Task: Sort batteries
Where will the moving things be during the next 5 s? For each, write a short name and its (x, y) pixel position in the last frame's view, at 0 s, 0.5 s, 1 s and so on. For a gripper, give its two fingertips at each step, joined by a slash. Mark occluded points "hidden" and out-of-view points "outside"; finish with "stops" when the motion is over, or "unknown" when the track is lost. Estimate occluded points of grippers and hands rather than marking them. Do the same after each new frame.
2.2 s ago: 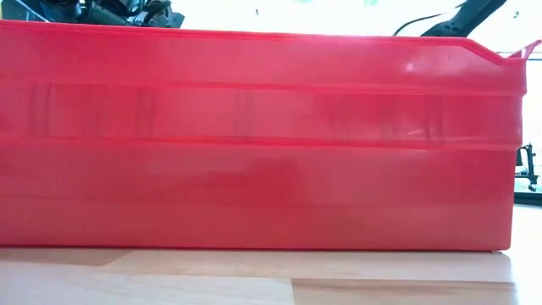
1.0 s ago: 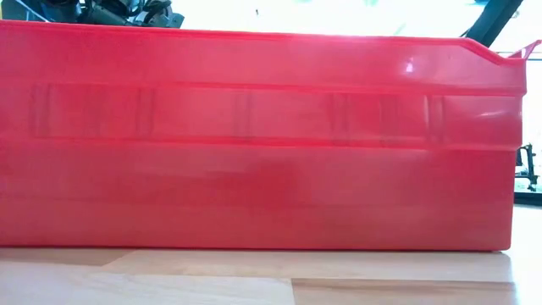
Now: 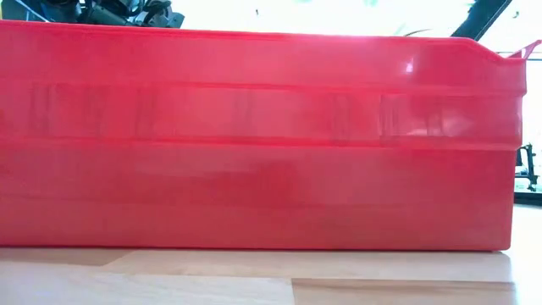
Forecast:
right gripper: (385, 182)/(395, 182) (354, 158)/(364, 158) (320, 133)/(330, 133) (306, 108)/(316, 108) (356, 106)/(369, 106) outside outside outside outside outside outside

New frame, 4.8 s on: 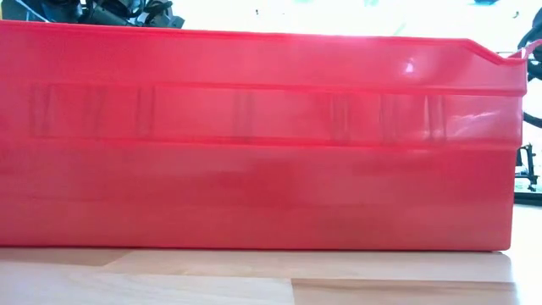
left gripper: (191, 106)/(174, 110) (191, 106)/(174, 110) (191, 106)/(174, 110) (191, 106)/(174, 110) (209, 1)/(203, 0) (174, 35)/(164, 36) (139, 69)/(125, 72) (119, 92)/(102, 96) (119, 93)/(102, 97) (117, 95)/(100, 99) (106, 114)/(89, 119)
right gripper: outside (466, 127)/(487, 131) (349, 116)/(367, 117) (309, 93)/(326, 93) (301, 106)/(318, 106) (338, 75)/(350, 76) (376, 43)/(382, 46) (396, 37)/(399, 40) (408, 93)/(412, 97) (424, 119)/(429, 123) (453, 169)/(457, 172)

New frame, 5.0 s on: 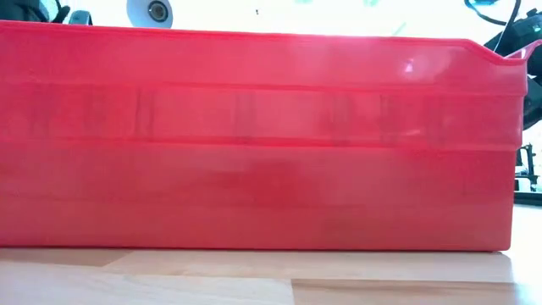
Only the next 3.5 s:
left gripper: (106, 114)/(89, 119) (97, 123)/(80, 127) stops
right gripper: (453, 169)/(457, 172) (445, 157)/(449, 159) (434, 132)/(438, 135) stops

